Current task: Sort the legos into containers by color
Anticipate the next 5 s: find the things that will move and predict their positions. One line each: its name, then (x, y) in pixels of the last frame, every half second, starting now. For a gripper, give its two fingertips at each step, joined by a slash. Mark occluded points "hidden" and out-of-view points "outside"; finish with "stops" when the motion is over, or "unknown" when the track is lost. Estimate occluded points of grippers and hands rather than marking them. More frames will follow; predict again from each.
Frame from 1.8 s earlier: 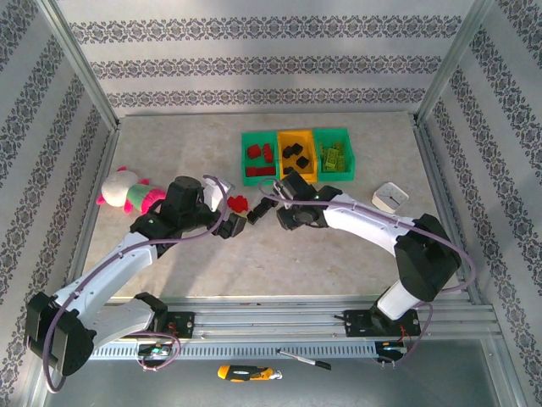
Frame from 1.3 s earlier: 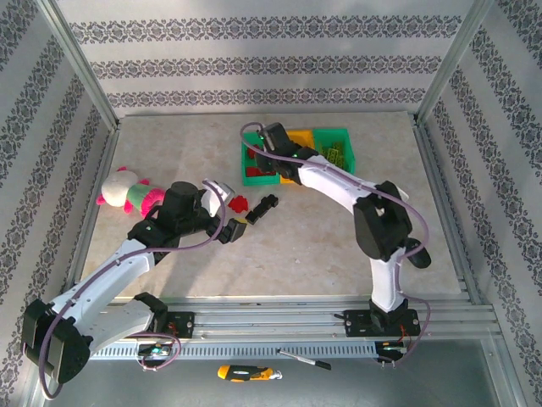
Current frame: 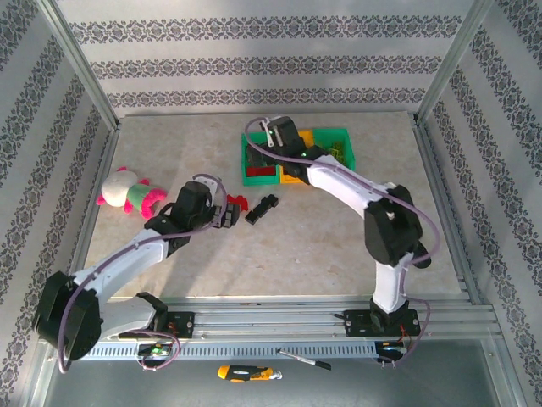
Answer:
rectangular red lego brick: (235, 204) (235, 205) (235, 205) (234, 206) (232, 211) (237, 195) (252, 163) (261, 159) stops
robot's left gripper: (205, 200)/(234, 207) (212, 195)/(238, 187) (215, 203)/(233, 193) (217, 207)/(229, 199) (221, 206)/(227, 202) (223, 193)/(228, 190) (242, 147)/(248, 144) (249, 147)/(259, 143) (233, 143)/(261, 135) (199, 179)/(229, 171) (197, 187)/(227, 196)
robot's right gripper: (255, 151)/(282, 142) (268, 188)/(296, 174) (272, 199)/(299, 184) (272, 202)/(298, 186) (272, 202)/(298, 186) (271, 202)/(298, 185) (275, 195)/(302, 180) (278, 196)/(305, 181) (276, 198)/(303, 184) (268, 186)/(296, 183) (267, 184)/(290, 191)

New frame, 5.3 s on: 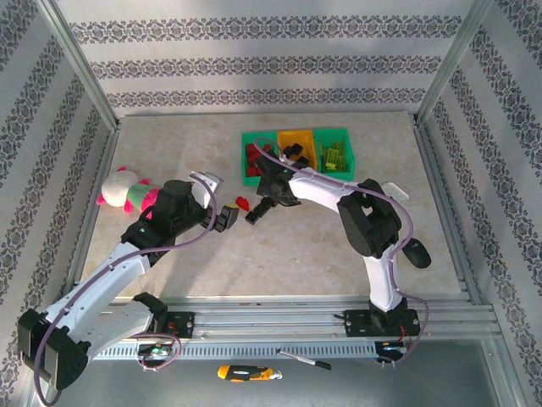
black lego brick: (273, 200) (273, 200) (274, 199) hidden hidden (293, 165) stops
robot's left gripper: (208, 189)/(235, 206) (213, 189)/(238, 208) (217, 190)/(241, 210) (234, 193)/(256, 214) (236, 193)/(259, 214) (236, 192)/(259, 212) (237, 186)/(261, 203) (237, 206)/(256, 217) (243, 214)/(258, 223) (246, 217)/(255, 221) (256, 189)/(264, 193)
robot's right gripper: (267, 190)/(287, 196) (270, 195)/(283, 200) (274, 197)/(282, 200) (285, 171)/(293, 173) (291, 155)/(298, 157) (287, 148)/(308, 152) (296, 175)/(324, 175) (301, 204)/(327, 201) (299, 206)/(325, 203) (299, 206)/(326, 202) (300, 201)/(326, 197)

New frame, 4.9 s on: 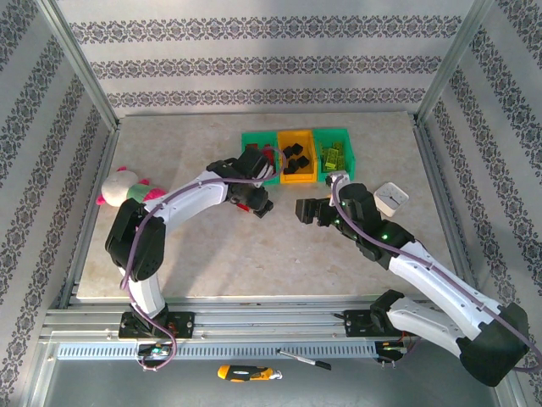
robot's left gripper: (252, 198)/(260, 202) (281, 151)/(289, 155) (294, 143)/(306, 149) (277, 140)/(302, 154) (244, 186)/(267, 201) (253, 197)/(267, 205) (255, 201)/(268, 210) (255, 202)/(267, 209) (258, 209)/(267, 215) (257, 209)/(263, 212) (274, 171)/(280, 174)
robot's right gripper: (299, 201)/(326, 198) (301, 200)/(328, 196) (305, 202)/(332, 198) (299, 202)/(326, 198) (290, 205)/(317, 200) (288, 207)/(313, 201) (288, 207)/(313, 201) (288, 207)/(313, 201) (288, 207)/(313, 201) (288, 207)/(313, 201) (291, 202)/(317, 197)

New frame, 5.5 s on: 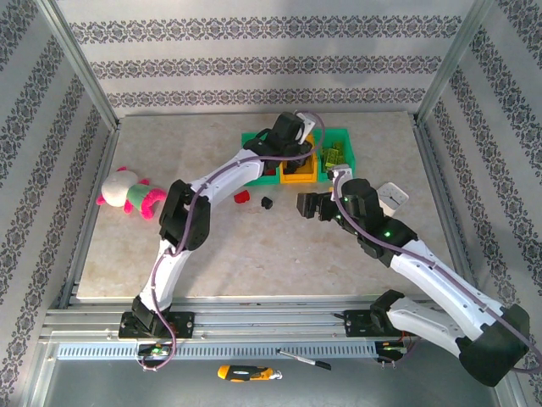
black lego brick: (267, 203) (267, 203) (267, 203) hidden hidden (267, 203) hidden hidden hidden (296, 150) (296, 150)
robot's left gripper: (300, 143)/(305, 146) (308, 143)/(315, 147) (294, 145)/(315, 158) (222, 156)/(252, 163) (190, 184)/(221, 184) (190, 185)/(221, 186) (198, 190)/(227, 191) (206, 187)/(233, 194) (224, 169)/(246, 186) (236, 185)/(250, 201) (242, 195)/(246, 200)
robot's right gripper: (301, 194)/(328, 190) (309, 193)/(336, 190) (307, 196)/(334, 193) (273, 204)/(297, 196) (256, 202)/(272, 194) (263, 202)/(268, 199) (278, 161)/(285, 158) (289, 148)/(298, 147) (289, 155)/(313, 150) (294, 184)/(319, 177) (298, 184)/(323, 178)

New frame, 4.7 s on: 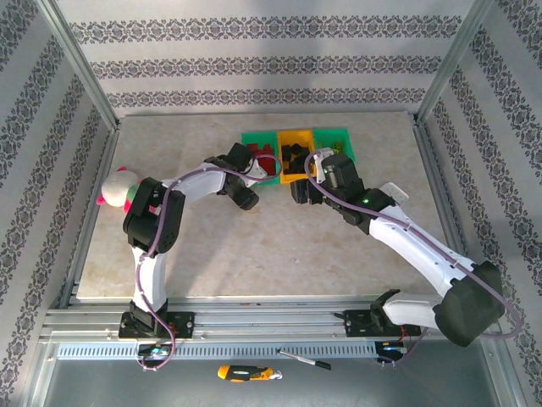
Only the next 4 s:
robot's left gripper: (239, 190)/(250, 202) (242, 191)/(246, 195) (251, 149)/(257, 153) (266, 127)/(271, 129) (259, 128)/(277, 135) (221, 140)/(250, 152) (164, 186)/(195, 191) (161, 194)/(190, 196) (158, 191)/(187, 191)
robot's right gripper: (296, 184)/(322, 178) (299, 184)/(325, 179) (299, 183)/(324, 178) (301, 180)/(328, 174) (303, 179)/(330, 174) (340, 179)/(372, 179) (360, 191)/(390, 194) (354, 187)/(383, 190) (353, 182)/(382, 183)

